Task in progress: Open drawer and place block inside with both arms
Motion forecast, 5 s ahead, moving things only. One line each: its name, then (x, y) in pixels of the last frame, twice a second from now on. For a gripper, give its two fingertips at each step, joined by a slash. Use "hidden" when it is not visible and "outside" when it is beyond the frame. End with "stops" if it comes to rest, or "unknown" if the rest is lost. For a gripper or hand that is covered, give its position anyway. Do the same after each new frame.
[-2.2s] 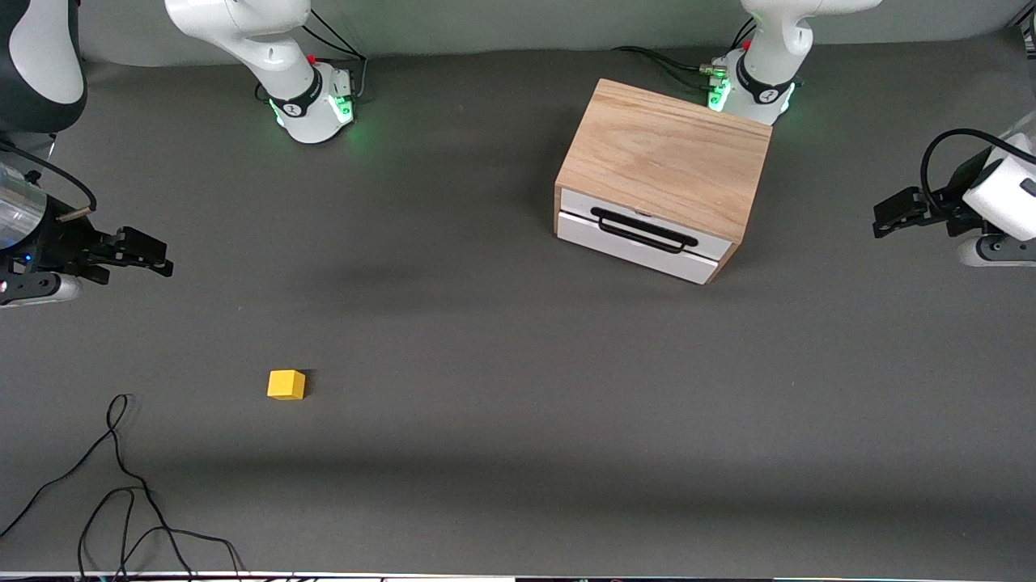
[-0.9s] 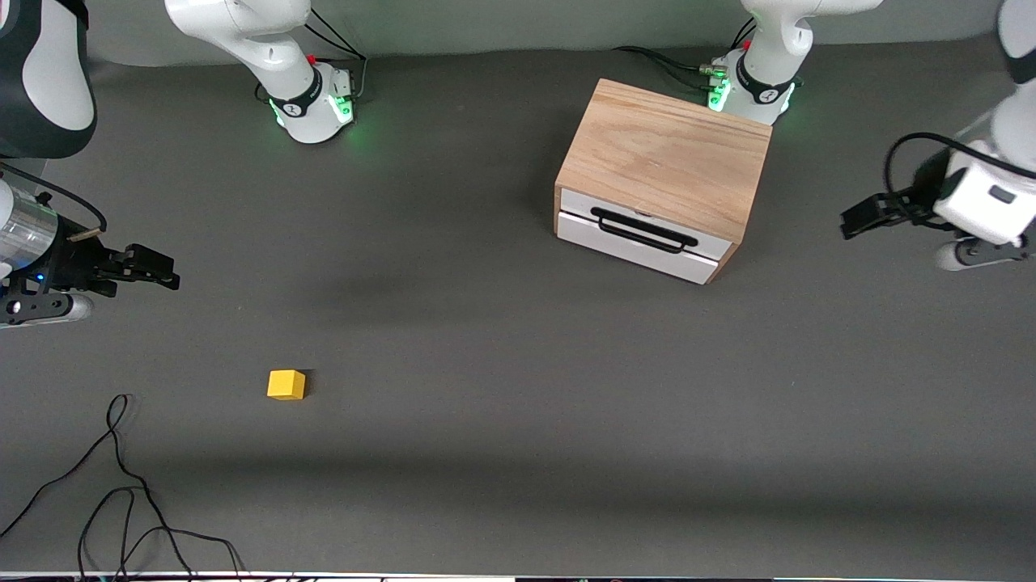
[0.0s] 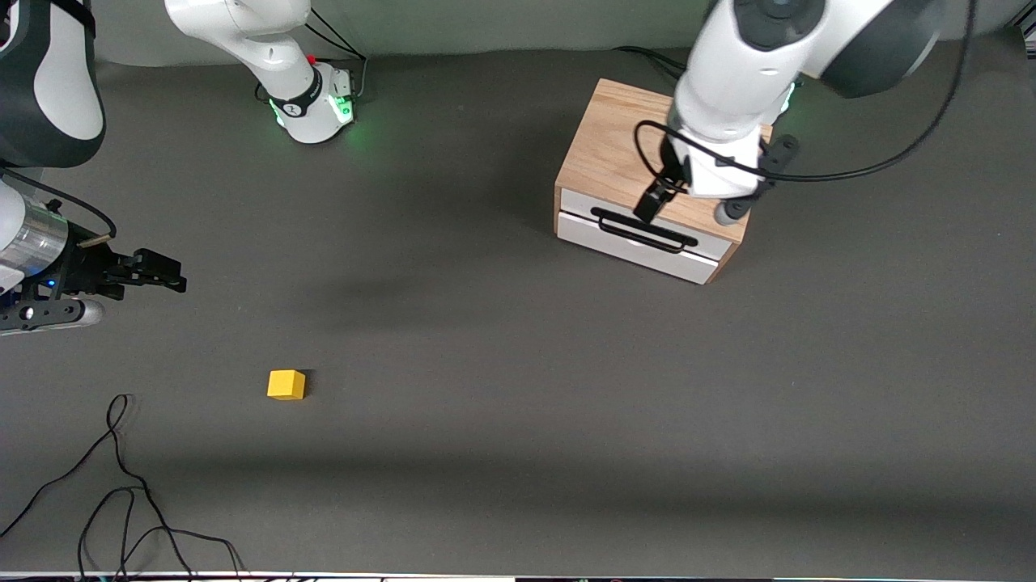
white-fronted wooden drawer: (657, 196) (657, 196) (657, 196) (657, 196) (657, 196) (657, 196) (657, 196) (657, 196) (657, 196) (654, 203) (648, 216)
robot's left gripper: (647, 215)/(684, 172) (631, 196)/(661, 148) (628, 215)/(654, 168) (623, 242)/(646, 198) (622, 257)/(642, 214) (621, 263)/(640, 221) (624, 272)/(642, 231) (625, 280)/(643, 238) (625, 281)/(642, 239) (620, 290)/(637, 248) (613, 307)/(630, 265)
robot's right gripper: (125, 294)/(182, 287) (119, 297)/(177, 291) (125, 301)/(182, 295) (129, 306)/(186, 300) (127, 311)/(184, 305) (142, 312)/(198, 305) (153, 310)/(208, 302) (142, 308)/(197, 302) (141, 314)/(197, 308) (138, 314)/(194, 308) (132, 313)/(188, 308)

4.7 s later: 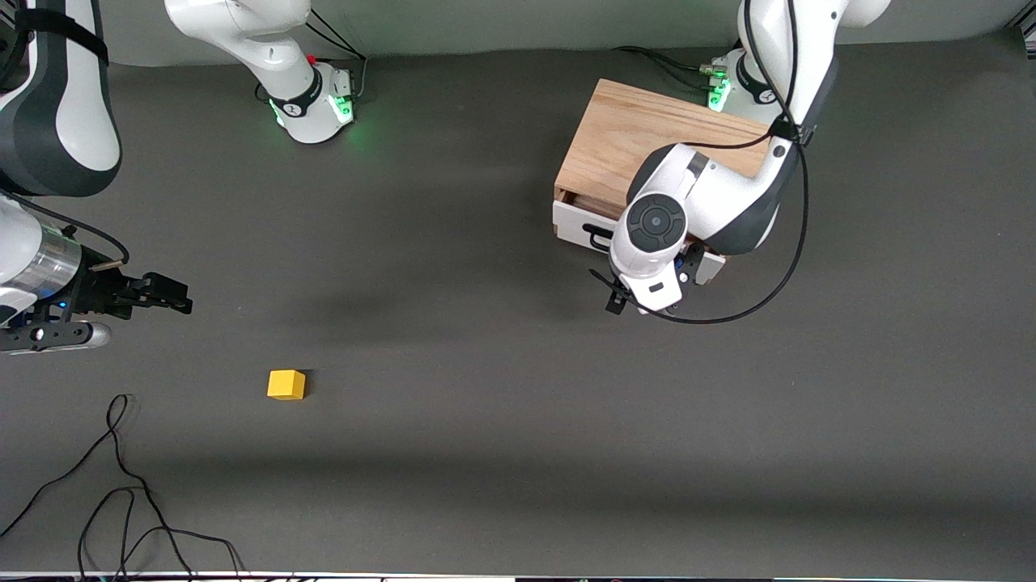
white-fronted wooden drawer: (652, 207) (645, 223) (636, 242) (633, 250) (630, 258) stops
robot's left gripper: (616, 299)/(633, 258) (608, 316)/(625, 274) (596, 336)/(613, 293) (589, 349)/(606, 306) (581, 364)/(597, 321) (616, 406)/(635, 361) (715, 383)/(752, 341) (820, 314)/(877, 292) (870, 264)/(934, 253) (884, 249)/(951, 244) (886, 249)/(956, 250)
robot's right gripper: (132, 313)/(188, 308) (135, 313)/(190, 308) (137, 313)/(192, 308) (137, 317)/(192, 312) (139, 323)/(195, 317) (172, 354)/(224, 349) (221, 381)/(268, 375) (254, 381)/(298, 375) (263, 384)/(305, 379) (270, 392)/(295, 390) (256, 389)/(283, 386)

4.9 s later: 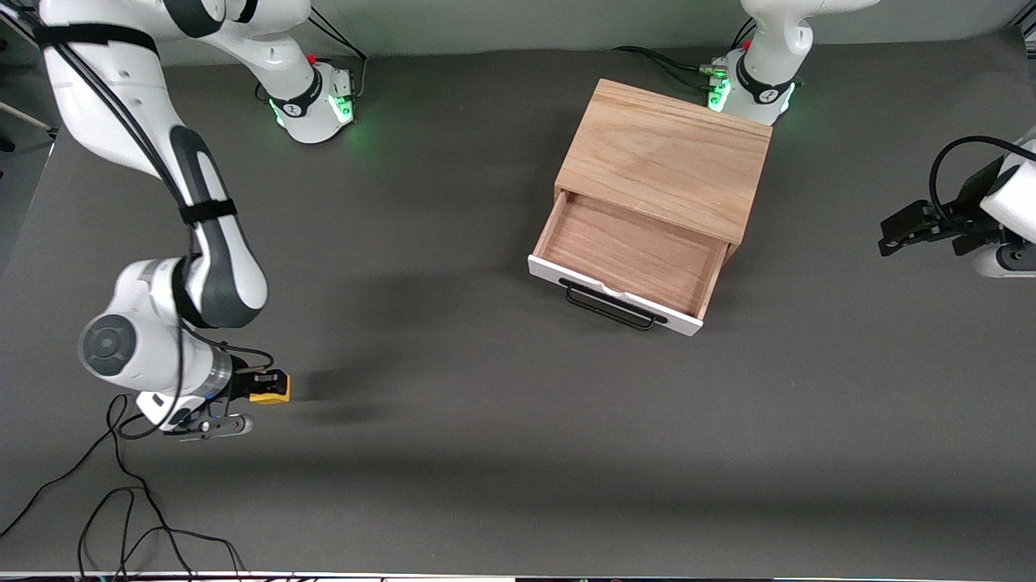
yellow block: (270, 388) (300, 339) (422, 258) (506, 243) (581, 243) (600, 247) (604, 255) stops
robot's right gripper: (256, 393)/(283, 390) (281, 344)/(312, 342) (403, 255)/(436, 257) (513, 232)/(545, 235) (571, 243)/(600, 247) (588, 251)/(615, 256) (587, 253)/(616, 258) (583, 251)/(631, 259) (530, 259)/(584, 270) (387, 268)/(447, 279) (230, 287)/(288, 300)

